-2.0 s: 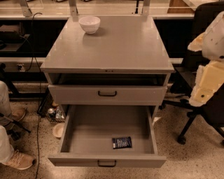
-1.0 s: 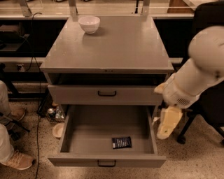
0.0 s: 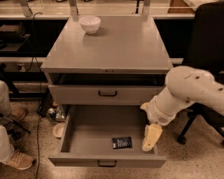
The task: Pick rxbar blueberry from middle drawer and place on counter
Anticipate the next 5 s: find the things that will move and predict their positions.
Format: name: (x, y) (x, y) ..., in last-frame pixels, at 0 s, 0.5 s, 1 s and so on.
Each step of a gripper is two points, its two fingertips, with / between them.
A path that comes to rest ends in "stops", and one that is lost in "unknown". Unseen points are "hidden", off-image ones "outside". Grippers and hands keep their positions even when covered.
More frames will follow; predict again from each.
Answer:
robot gripper: (141, 107)/(145, 150) (138, 110)/(140, 149) (136, 114)/(137, 148) (135, 117)/(135, 149) (133, 116)/(132, 148) (131, 115)/(129, 146) (128, 116)/(126, 146) (126, 118)/(124, 147) (126, 120)/(125, 149) (125, 122)/(124, 150) (122, 124)/(121, 151)

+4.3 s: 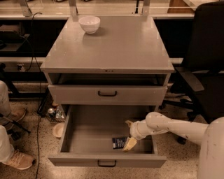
dark blue rxbar: (122, 143) (122, 143) (122, 143) (122, 143) (122, 141) (125, 139) (133, 135) (139, 132) (144, 128) (153, 120) (158, 115)
robot gripper: (126, 122)/(125, 150) (123, 123)/(122, 151) (121, 125)/(120, 151) (118, 127)/(117, 151) (117, 130)/(116, 146) (118, 131)/(118, 142) (125, 127)/(125, 138) (131, 123)/(131, 135) (136, 119)/(135, 132) (145, 111)/(144, 125) (148, 106)/(148, 120)

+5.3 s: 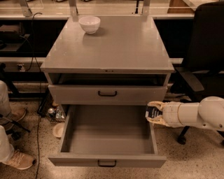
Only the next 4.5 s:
dark blue rxbar: (157, 113) (165, 93) (166, 80) (164, 71) (162, 62) (154, 53) (149, 50) (147, 52) (145, 53) (144, 54)
robot gripper: (148, 104)/(147, 119) (155, 83)/(154, 99) (156, 71)/(155, 87) (153, 61)/(153, 78) (151, 52)/(151, 70) (143, 42)/(144, 60) (138, 42)/(140, 57) (137, 39)/(140, 56) (137, 36)/(140, 56) (137, 35)/(140, 56)

